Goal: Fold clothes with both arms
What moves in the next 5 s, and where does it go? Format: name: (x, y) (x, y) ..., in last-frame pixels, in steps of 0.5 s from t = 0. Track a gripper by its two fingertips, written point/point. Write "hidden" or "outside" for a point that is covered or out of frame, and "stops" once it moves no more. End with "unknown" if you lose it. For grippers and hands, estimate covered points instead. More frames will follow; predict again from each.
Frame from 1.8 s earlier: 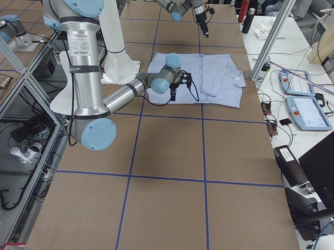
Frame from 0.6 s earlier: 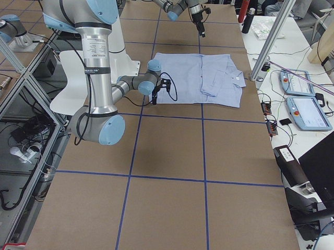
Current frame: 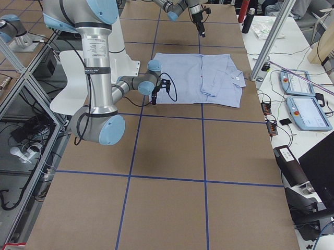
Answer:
robot's left gripper: (201, 36)/(204, 38) (201, 36)/(204, 38) (201, 36)/(204, 38) (202, 37)/(204, 38) (202, 37)/(204, 38) (196, 37)/(198, 39) (177, 45)/(180, 47) (167, 52)/(170, 56) (164, 52)/(166, 57) (162, 53)/(164, 58) (160, 53)/(162, 58)
robot's right gripper: (155, 95)/(154, 104) (154, 96)/(154, 104) (154, 97)/(153, 104) (153, 98)/(153, 103) (153, 98)/(153, 99) (155, 95)/(155, 95) (158, 91)/(158, 92) (159, 89)/(159, 89) stops

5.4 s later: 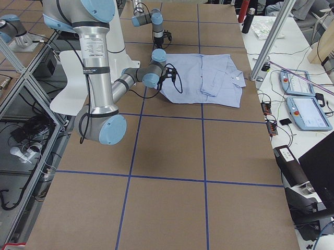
light blue shirt: (197, 78) (197, 78) (196, 78) (196, 78) (195, 77) (193, 76) (189, 74) (185, 73) (186, 74) stops
robot's left gripper: (159, 53)/(161, 58) (159, 54)/(160, 58) (159, 55)/(160, 58) (158, 55)/(159, 57) (158, 55)/(158, 55) (157, 49)/(157, 49) (153, 43)/(153, 43) (151, 40)/(151, 40) stops
robot's right gripper: (160, 89)/(160, 89) (161, 89)/(161, 89) (161, 89)/(161, 89) (161, 89)/(161, 89) (161, 89)/(161, 89) (161, 86)/(161, 86) (153, 81)/(153, 82) (147, 80)/(147, 80) (151, 83)/(151, 83) (153, 85)/(152, 85) (154, 86)/(154, 86)

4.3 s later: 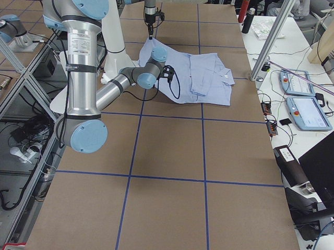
light blue shirt: (186, 75) (187, 75) (188, 76) (189, 76) (191, 76) (194, 76) (199, 77) (203, 77) (206, 77) (208, 77) (209, 77)
robot's left gripper: (151, 40)/(151, 40) (151, 40)/(151, 40) (151, 40)/(151, 40) (151, 40)/(151, 40) (154, 39)/(154, 39) (166, 36)/(166, 36) (181, 37)/(181, 37) (193, 36)/(193, 36) (201, 40)/(201, 40) (208, 36)/(208, 36) (213, 40)/(213, 41)
robot's right gripper: (152, 85)/(152, 85) (153, 85)/(153, 85) (155, 87)/(155, 87) (155, 87)/(155, 87) (162, 84)/(162, 84) (176, 82)/(176, 82) (192, 81)/(192, 82) (206, 79)/(206, 79) (216, 77)/(216, 77) (222, 77)/(222, 77) (226, 83)/(225, 83)

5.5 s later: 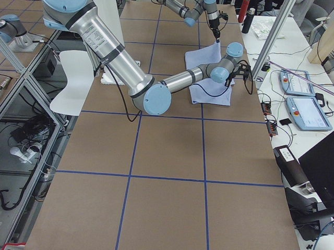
light blue shirt: (210, 77) (210, 77) (210, 78) (209, 79) (209, 79) (209, 79) (209, 79) (209, 79) (209, 79) (203, 82) (191, 86)
robot's right gripper: (228, 85)/(228, 85) (228, 87)/(228, 87) (228, 85)/(228, 85) (226, 85)/(225, 91) (221, 84)/(219, 95) (206, 89)/(204, 100) (198, 92)/(196, 103) (196, 95)/(195, 100) (194, 96)/(194, 96) (180, 89)/(180, 89) (154, 87)/(154, 87)

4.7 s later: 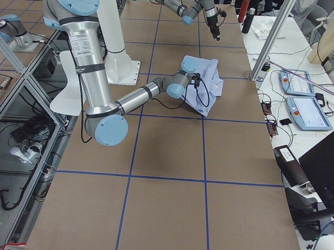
light blue shirt: (201, 83) (186, 87) (170, 91) (155, 95) (155, 95) (156, 95) (157, 95) (158, 94) (169, 90) (180, 86) (187, 84)
robot's left gripper: (215, 39)/(218, 41) (214, 40)/(217, 42) (213, 39)/(216, 41) (199, 45)/(200, 47) (176, 58)/(178, 59) (170, 65)/(173, 67) (171, 67)/(174, 69) (172, 68)/(172, 68) (182, 63)/(182, 63) (206, 63)/(206, 63) (219, 63)/(219, 63)
robot's right gripper: (172, 87)/(172, 87) (142, 87)/(142, 87) (123, 84)/(123, 84) (142, 77)/(140, 86) (165, 70)/(163, 83) (169, 69)/(167, 82) (169, 69)/(167, 82) (170, 69)/(167, 82) (171, 69)/(169, 82) (174, 68)/(172, 81) (177, 67)/(175, 80)

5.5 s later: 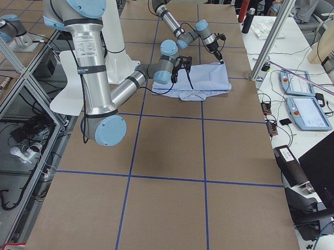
robot's left gripper: (223, 64)/(223, 64) (224, 64)/(224, 64) (225, 63)/(226, 63) (225, 59)/(227, 61) (221, 50)/(223, 52) (213, 43)/(215, 45) stops
robot's right gripper: (178, 68)/(176, 81) (179, 68)/(177, 81) (181, 67)/(179, 80) (183, 67)/(181, 80) (188, 67)/(187, 79) (191, 71)/(192, 81) (192, 74)/(194, 81) (192, 78)/(194, 84) (191, 82)/(193, 88) (191, 87)/(194, 92) (190, 96)/(194, 101)

